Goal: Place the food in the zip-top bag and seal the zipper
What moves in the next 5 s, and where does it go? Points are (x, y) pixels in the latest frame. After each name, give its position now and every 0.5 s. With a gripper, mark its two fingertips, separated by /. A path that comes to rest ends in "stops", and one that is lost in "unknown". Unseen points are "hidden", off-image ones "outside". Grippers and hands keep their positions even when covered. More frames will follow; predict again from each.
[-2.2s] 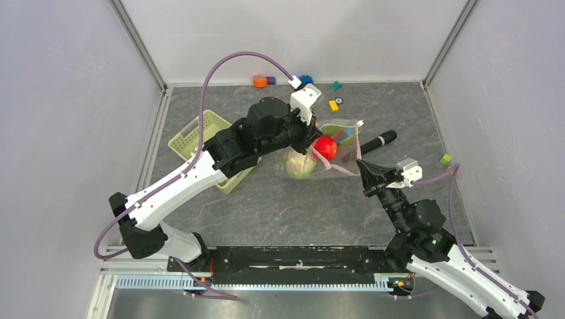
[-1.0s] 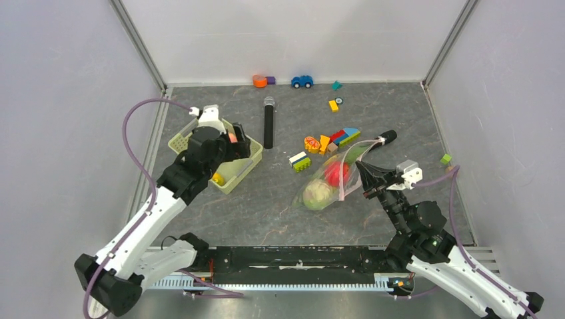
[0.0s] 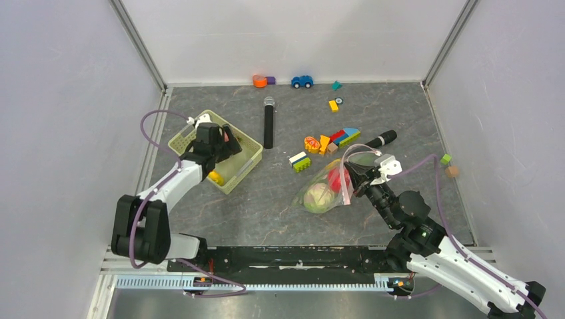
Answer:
clear zip-top bag: (331, 182) (332, 173) (326, 164) (323, 172) (315, 171) (302, 167) (310, 167) (332, 161) (335, 168) (326, 181) (323, 185)
pink peach: (230, 143) (230, 143) (230, 143) (229, 147) (229, 147) (230, 147) (230, 144) (230, 135) (250, 143) (279, 161) (295, 174)
red apple: (339, 180) (335, 173) (331, 163) (333, 169) (323, 169) (305, 165) (312, 165) (335, 162) (336, 171) (323, 184) (316, 186)
pale green cabbage: (319, 198) (317, 195) (315, 189) (316, 194) (312, 195) (305, 193) (317, 190) (349, 180) (356, 182) (346, 190) (341, 192)
green grapes: (358, 161) (351, 151) (338, 144) hidden hidden hidden hidden (329, 144) (318, 153) (305, 164) hidden
long yellow vegetable: (330, 171) (331, 173) (334, 180) (336, 185) (329, 184) (316, 179) (315, 180) hidden hidden (353, 163) (333, 162)
robot's left gripper: (217, 155)/(237, 145) (218, 138)/(238, 128) (221, 138)/(240, 128) (219, 142)/(238, 132) (215, 148)/(235, 137) (221, 155)/(238, 146) (225, 153)/(237, 146) (224, 147)/(237, 140) (238, 140)/(249, 136) (278, 172)/(287, 176) (290, 180)/(300, 187)
robot's right gripper: (344, 162)/(344, 162) (347, 160)/(347, 160) (345, 141)/(345, 141) (329, 142)/(329, 142) (317, 148)/(317, 148) (291, 146)/(291, 146) (307, 143)/(307, 143) (349, 125)/(349, 125) (317, 155)/(317, 155) (305, 157)/(305, 157) (309, 163)/(309, 163)

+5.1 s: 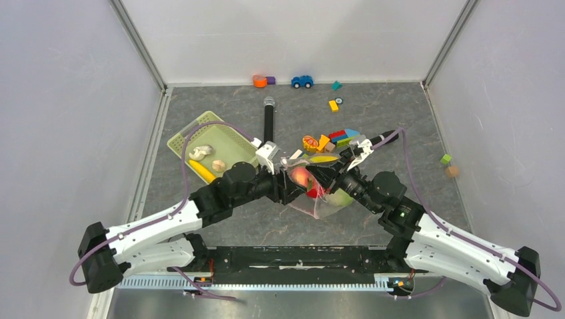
pink peach: (299, 177) (307, 177) (311, 186) (325, 204) (329, 203) (331, 204) stops
robot's left gripper: (293, 182)/(305, 188) (298, 177)/(312, 183) (301, 176)/(322, 185) (296, 172)/(314, 184) (254, 169)/(278, 173) (211, 162)/(234, 152) (208, 160)/(227, 149) (209, 167)/(222, 160) (214, 166)/(223, 161) (219, 161)/(228, 156) (240, 151)/(248, 148)
robot's right gripper: (306, 165)/(306, 165) (302, 171)/(302, 171) (306, 166)/(306, 166) (310, 165)/(310, 165) (312, 161)/(312, 161) (313, 163)/(313, 163) stops

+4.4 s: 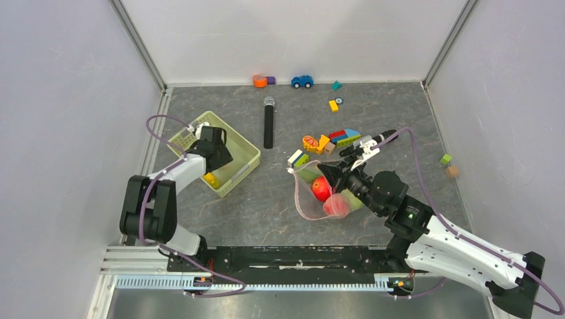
clear zip-top bag: (325, 189) (325, 190) (325, 187) (326, 188) (327, 187) (326, 188) (326, 191) (328, 183) (333, 179) (342, 174) (349, 174)
pink peach: (335, 205) (335, 206) (334, 203) (334, 204) (334, 204) (335, 205) (336, 208) (342, 200) (346, 197) (344, 190) (352, 195)
beige garlic bulb: hidden hidden (284, 181) (304, 186) (315, 200) (316, 201) (318, 203) (325, 195) (331, 192) (327, 177) (336, 182)
red apple: (323, 188) (322, 189) (322, 183) (322, 184) (322, 183) (323, 185) (323, 188) (325, 181) (329, 180) (340, 169) (349, 172)
pale green cabbage: (350, 197) (350, 197) (348, 195) (348, 196) (348, 196) (349, 197) (350, 199) (351, 192) (354, 192) (360, 196) (368, 198)
green grapes: (309, 174) (309, 174) (309, 169) (309, 170) (310, 169) (310, 172) (309, 176) (309, 170) (312, 170) (337, 153) (344, 153)
robot's left gripper: (219, 163)/(228, 158) (231, 150)/(239, 146) (286, 177)/(290, 184) (307, 182)/(311, 190) (308, 178)/(323, 195) (285, 167)/(306, 180) (223, 151)/(249, 146) (199, 147)/(222, 138) (192, 151)/(212, 140) (195, 149)/(212, 139) (198, 153)/(215, 145)
robot's right gripper: (319, 163)/(319, 163) (317, 164)/(317, 164) (316, 161)/(316, 161) (316, 161)/(316, 161) (316, 162)/(316, 162) (317, 163)/(317, 163) (317, 166)/(317, 166) (319, 161)/(319, 161) (341, 144)/(341, 144) (352, 146)/(352, 146) (357, 145)/(357, 145)

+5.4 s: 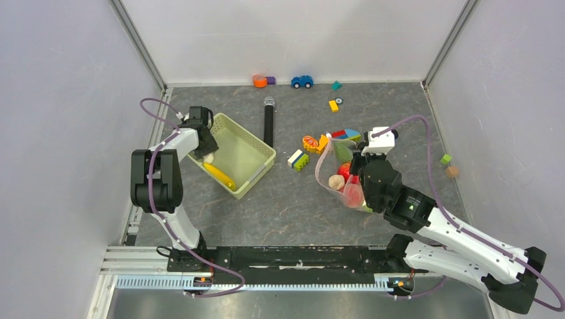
beige garlic bulb: (336, 182) (337, 184) (339, 189) (342, 191) (341, 192) (340, 191) (337, 188) (340, 193) stops
white mushroom: (207, 155) (211, 154) (241, 127) (317, 163) (341, 166) (345, 166) hidden (349, 183) stops
robot's left gripper: (203, 156)/(213, 152) (213, 152)/(216, 150) (240, 126)/(243, 125) (321, 167)/(322, 170) (345, 164)/(346, 167) (346, 164)/(348, 166) (344, 160)/(362, 172) (331, 157)/(349, 172) (246, 142)/(272, 138) (205, 148)/(227, 138) (206, 155)/(227, 147)

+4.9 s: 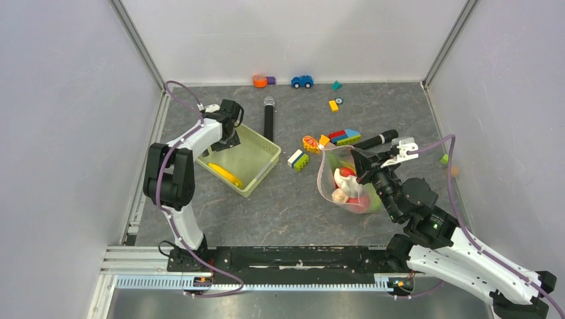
yellow banana: (226, 174) (226, 175) (229, 175) (233, 174) (236, 174) (235, 166) (269, 149) (321, 159) (339, 170) (339, 160) (342, 164)
robot's left gripper: (206, 154)/(227, 146) (206, 161)/(227, 154) (216, 166)/(237, 157) (223, 170)/(242, 160) (229, 169)/(236, 166) (227, 162)/(234, 159) (251, 126)/(259, 123) (323, 137)/(330, 139) (331, 148)/(339, 149) (320, 139)/(330, 136) (319, 144)/(334, 140)

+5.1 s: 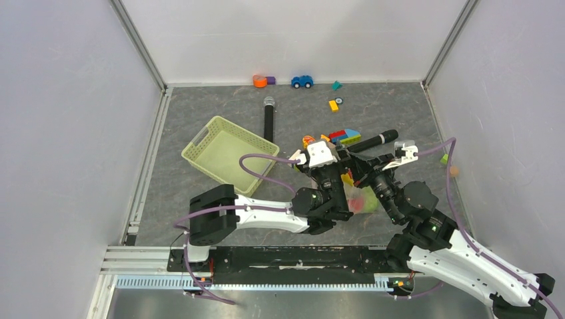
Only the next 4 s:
clear zip-top bag: (349, 180) (349, 182) (345, 185) (343, 186) (342, 188) (342, 188) (342, 189) (334, 183) (309, 180)
pink peach: (354, 202) (355, 204) (352, 205) (350, 206) (349, 207) (349, 208) (349, 208) (345, 206) (324, 198)
yellow banana: (343, 165) (344, 176) (326, 186) (324, 186) (322, 188) (321, 188) (319, 189) (324, 182) (323, 172)
red apple: hidden hidden (342, 182) (341, 182) (338, 182) (338, 184) (337, 184) (330, 187) (300, 180)
pale green cabbage: (365, 198) (366, 199) (365, 201) (365, 202) (364, 203) (364, 203) (364, 204) (354, 202) (306, 203)
green grapes: hidden hidden (334, 167) (333, 166) (330, 166) (329, 167) (328, 167) (324, 167) (285, 197)
robot's left gripper: (314, 147)/(339, 139) (312, 152)/(343, 144) (315, 125)/(347, 130) (288, 151)/(316, 158) (290, 176)/(310, 183) (304, 178)/(311, 180) (309, 178)/(311, 179) (309, 174)/(309, 174) (314, 154)/(314, 154)
robot's right gripper: (345, 153)/(345, 153) (347, 152)/(347, 152) (344, 153)/(344, 153) (344, 153)/(344, 153) (340, 155)/(340, 155) (337, 158)/(337, 158) (336, 159)/(336, 159) (343, 146)/(343, 146) (333, 146)/(337, 144)

